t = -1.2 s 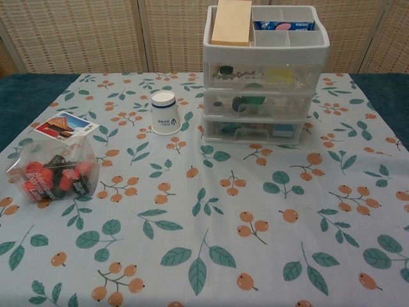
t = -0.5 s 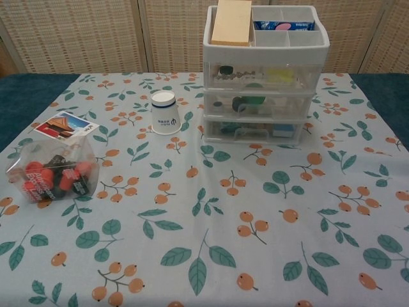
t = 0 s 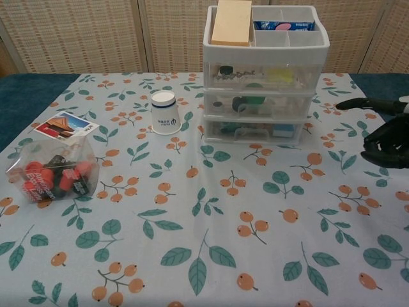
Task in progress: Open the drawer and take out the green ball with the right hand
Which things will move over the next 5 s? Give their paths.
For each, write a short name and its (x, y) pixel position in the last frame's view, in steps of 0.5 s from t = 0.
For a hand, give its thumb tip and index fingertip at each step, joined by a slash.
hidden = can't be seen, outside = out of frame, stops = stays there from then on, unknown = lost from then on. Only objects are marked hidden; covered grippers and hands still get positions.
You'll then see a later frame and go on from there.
clear plastic drawer: (258, 106) (258, 106) (258, 106) (258, 106) (257, 106) (255, 106) (255, 111) (256, 116) stops
green ball: (254, 95) (254, 95) (254, 95) (254, 95) (253, 95) (252, 95) (251, 101) (252, 108) (249, 111) (248, 112) (247, 115)
small dark ball: (240, 104) (240, 104) (240, 104) (240, 104) (239, 104) (238, 106) (236, 111) (237, 118) (232, 121) (230, 122) (228, 123)
five-fingered robot hand: (380, 165)/(336, 106) (321, 165)/(281, 116) (288, 158)/(256, 114) (275, 154)/(244, 114) (269, 153)/(238, 116) (269, 153)/(236, 117) (270, 161)/(235, 124) (281, 176)/(242, 132) (295, 165)/(253, 117) (328, 146)/(286, 102) (335, 147)/(294, 117)

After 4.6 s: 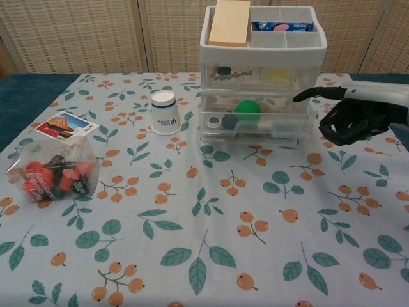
clear plastic drawer: (257, 116) (257, 118) (257, 123) (257, 127) stops
green ball: (248, 113) (247, 115) (247, 123) (247, 129) (247, 129) (247, 129) (247, 129) (248, 129) (248, 120) (300, 87) (344, 119)
small dark ball: (229, 122) (228, 123) (227, 131) (227, 137) (227, 137) (227, 137) (227, 137) (227, 137) (235, 139) stops
five-fingered robot hand: (336, 143)/(294, 100) (334, 148)/(294, 122) (333, 146)/(294, 103) (325, 134)/(287, 85) (295, 106)/(255, 81) (280, 120)/(236, 100) (272, 130)/(230, 113) (267, 133)/(234, 122) (263, 127)/(236, 115) (313, 100)/(288, 79) (354, 134)/(333, 111)

